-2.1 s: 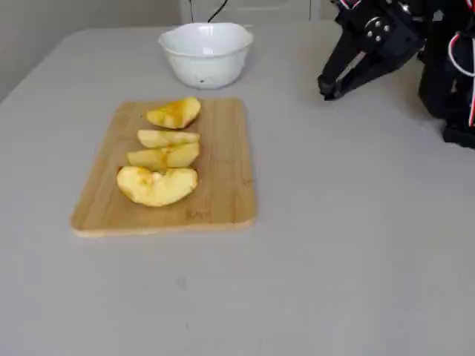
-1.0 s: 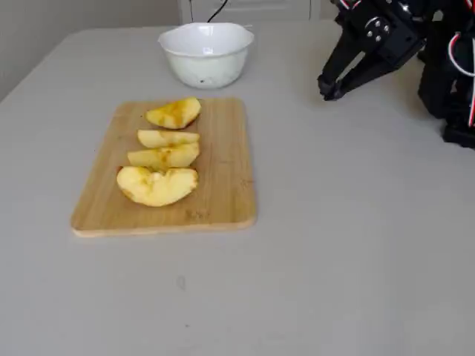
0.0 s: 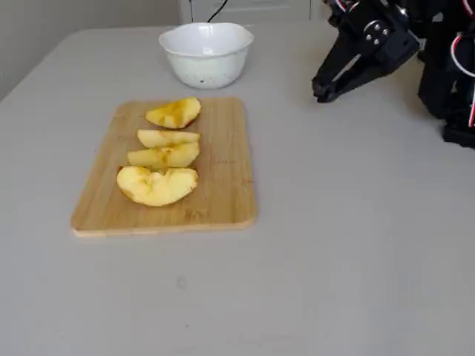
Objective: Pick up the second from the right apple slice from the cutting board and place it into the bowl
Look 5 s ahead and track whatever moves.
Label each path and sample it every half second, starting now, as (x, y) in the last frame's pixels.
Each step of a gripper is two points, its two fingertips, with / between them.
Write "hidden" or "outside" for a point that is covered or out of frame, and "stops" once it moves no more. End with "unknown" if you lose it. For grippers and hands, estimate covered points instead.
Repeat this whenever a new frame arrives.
thin pale apple slice: (168, 139) (168, 139) (168, 139) (168, 139) (170, 135) (174, 131) (171, 131) (145, 6) hidden hidden hidden
black robot gripper: (316, 94)/(321, 101) (292, 62)/(300, 66) (225, 93)/(251, 88) (158, 124)/(202, 109) (156, 136)/(192, 122) (171, 144)/(192, 133) (168, 144)/(189, 133) (128, 11)/(158, 14) outside outside outside

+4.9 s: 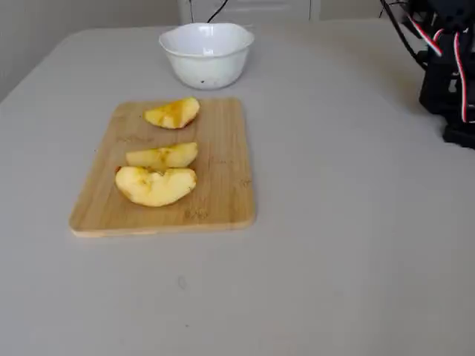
black robot gripper: outside outside outside outside (345, 64)/(350, 71) (344, 92)/(349, 99) stops

